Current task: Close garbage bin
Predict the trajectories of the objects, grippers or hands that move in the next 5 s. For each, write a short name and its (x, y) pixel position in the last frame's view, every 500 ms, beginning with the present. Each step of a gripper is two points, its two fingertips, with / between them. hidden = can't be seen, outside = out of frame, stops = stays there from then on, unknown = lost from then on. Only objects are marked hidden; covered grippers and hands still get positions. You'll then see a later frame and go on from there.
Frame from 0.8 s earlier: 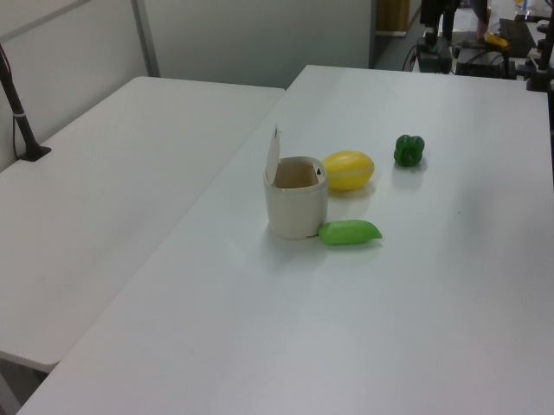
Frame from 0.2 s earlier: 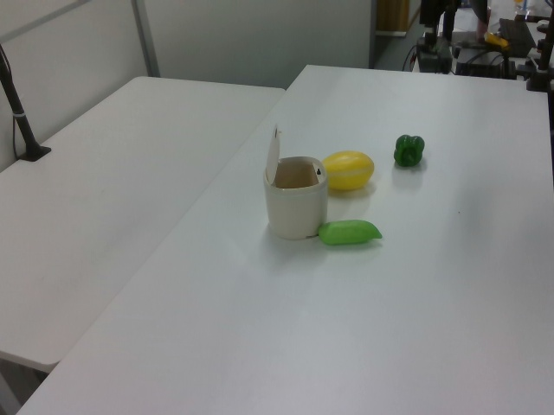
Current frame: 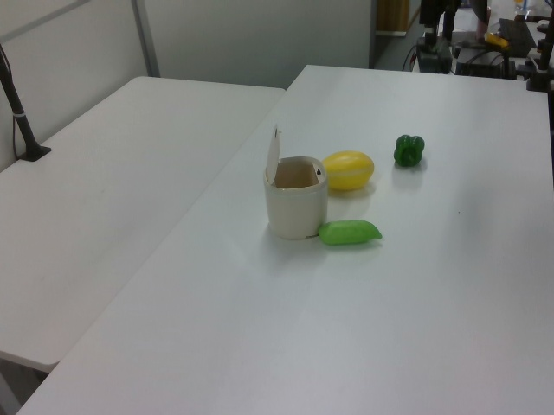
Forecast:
gripper: (449, 32)/(431, 45) (449, 32)/(431, 45) (449, 32)/(431, 45) (444, 42)/(435, 48) (438, 49)/(438, 49) (424, 55)/(424, 55) (397, 57)/(397, 57) (354, 78)/(354, 79) (321, 93)/(321, 94) (301, 90)/(301, 90) (278, 113)/(278, 113)

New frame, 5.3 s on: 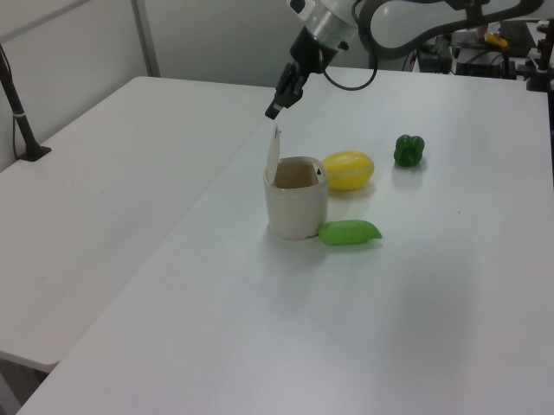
white garbage bin lid: (274, 156) (274, 156) (275, 156) (280, 158) (289, 162) (294, 170) stops
gripper: (269, 116)/(269, 116) (266, 126)/(266, 126) (266, 128)/(266, 128) (281, 136)/(281, 136) (292, 148)/(292, 149) (301, 165)/(301, 165) (303, 171)/(303, 171) (303, 171)/(303, 171) (312, 144)/(312, 145) (373, 100)/(373, 101) (415, 58)/(407, 69)

